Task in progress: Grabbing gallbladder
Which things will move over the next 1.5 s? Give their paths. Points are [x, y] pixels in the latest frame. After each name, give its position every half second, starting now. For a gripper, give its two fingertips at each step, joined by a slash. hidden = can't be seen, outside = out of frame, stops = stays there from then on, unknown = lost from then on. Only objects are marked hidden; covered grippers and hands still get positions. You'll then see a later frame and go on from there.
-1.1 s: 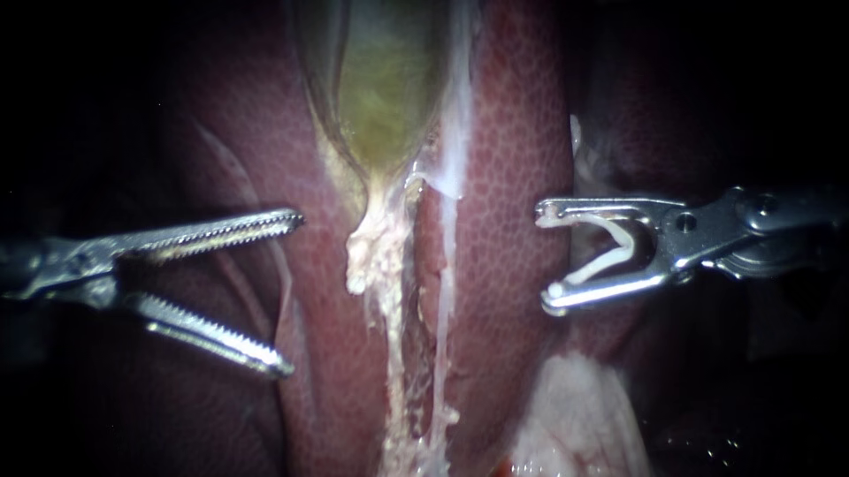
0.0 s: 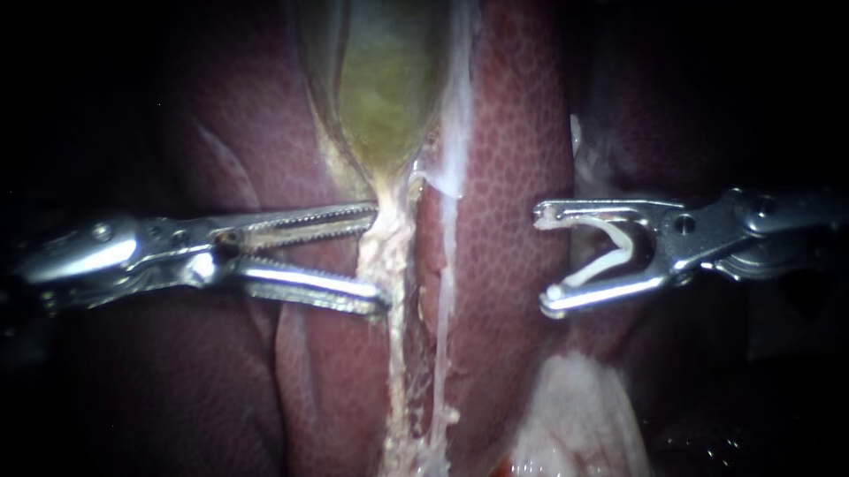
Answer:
left gripper: [377, 209]/[387, 305] [388, 251]/[388, 259] [345, 234]/[345, 242] [305, 212]/[305, 220]

